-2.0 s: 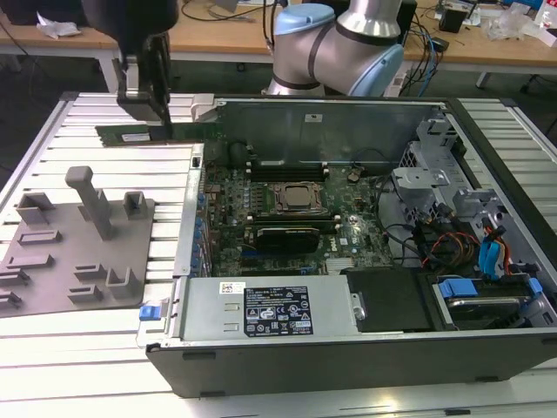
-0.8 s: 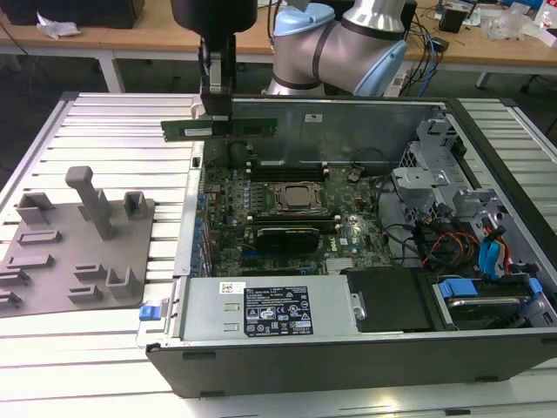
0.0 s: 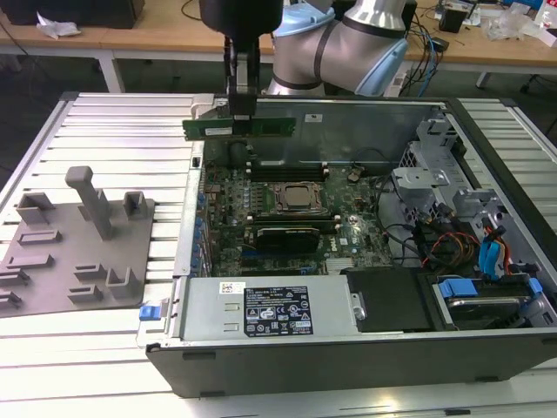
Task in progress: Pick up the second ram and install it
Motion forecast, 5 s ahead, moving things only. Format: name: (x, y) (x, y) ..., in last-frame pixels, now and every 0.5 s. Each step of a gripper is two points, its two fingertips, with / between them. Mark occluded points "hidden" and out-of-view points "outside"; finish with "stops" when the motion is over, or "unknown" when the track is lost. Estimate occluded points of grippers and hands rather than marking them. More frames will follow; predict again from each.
green RAM stick: (239, 128) (244, 126) (250, 124) (259, 124) (269, 125) (278, 125) (290, 127) (298, 130) (306, 135) (312, 139) (316, 142)
black robot gripper: (241, 134)/(241, 128) (246, 132)/(246, 126) (252, 130)/(252, 124) (261, 130)/(261, 124) (271, 131)/(270, 125) (280, 132)/(279, 125) (292, 133)/(291, 127) (300, 135)/(299, 129) (308, 140)/(307, 134) (314, 144)/(312, 138) (319, 147)/(317, 141)

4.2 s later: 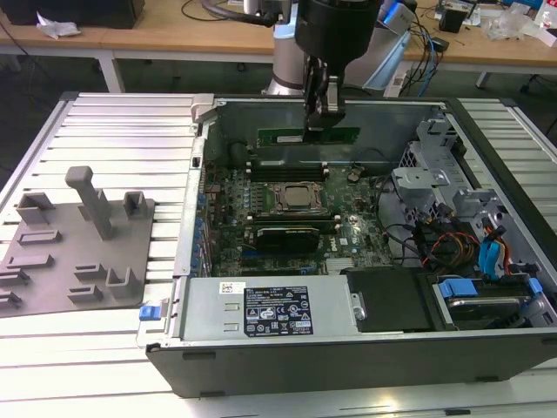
green RAM stick: (309, 137) (314, 140) (318, 143) (323, 147) (324, 150) (324, 153) (324, 154) (324, 154) (325, 155) (327, 161) (328, 168)
black robot gripper: (312, 142)/(310, 136) (316, 145)/(314, 139) (320, 149)/(319, 143) (325, 152)/(323, 146) (326, 155)/(324, 149) (326, 157)/(324, 151) (326, 159)/(324, 152) (326, 159)/(324, 152) (327, 160)/(325, 154) (329, 166)/(327, 160) (331, 173)/(329, 166)

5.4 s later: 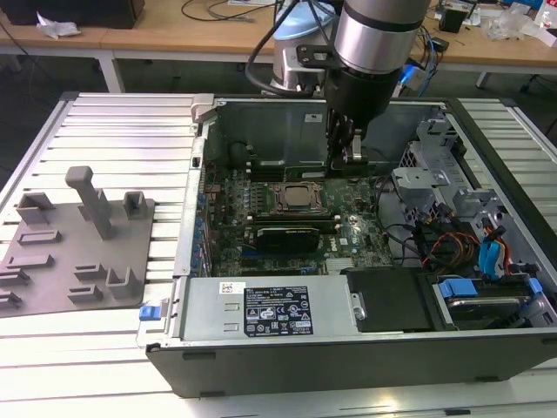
green RAM stick: (330, 172) (328, 178) (326, 183) (316, 184) (312, 184) (312, 185) (311, 186) (310, 187) (309, 189) stops
black robot gripper: (332, 178)/(331, 172) (330, 182)/(329, 176) (328, 187)/(326, 181) (318, 188)/(317, 182) (314, 188)/(313, 182) (314, 189)/(313, 183) (312, 191)/(311, 185) (311, 192)/(310, 186) stops

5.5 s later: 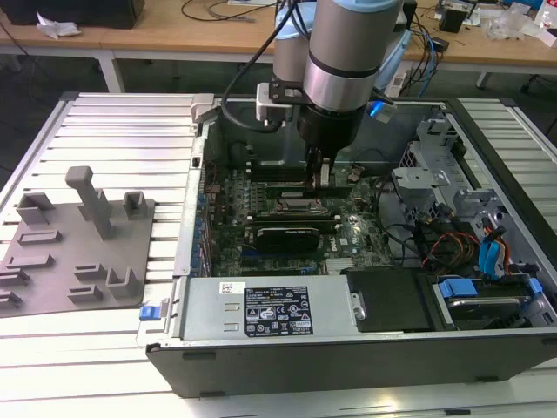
green RAM stick: (308, 192) (305, 197) (303, 201) (301, 204) (299, 208) (297, 212) stops
black robot gripper: (310, 197)/(309, 191) (307, 201)/(306, 195) (304, 204)/(303, 199) (302, 208)/(301, 203) (300, 212)/(299, 206) (298, 215)/(297, 210) stops

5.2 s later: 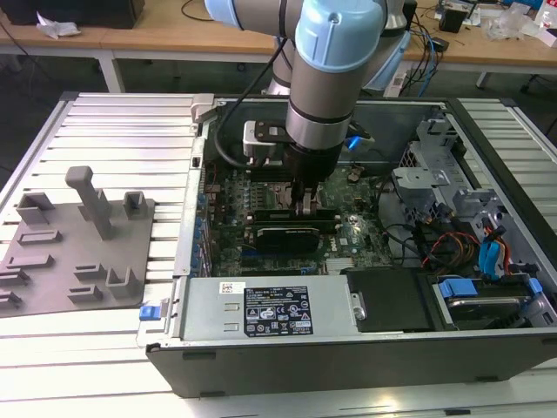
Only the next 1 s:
black robot gripper: (296, 219)/(295, 213) (297, 212)/(296, 205) (298, 206)/(298, 196)

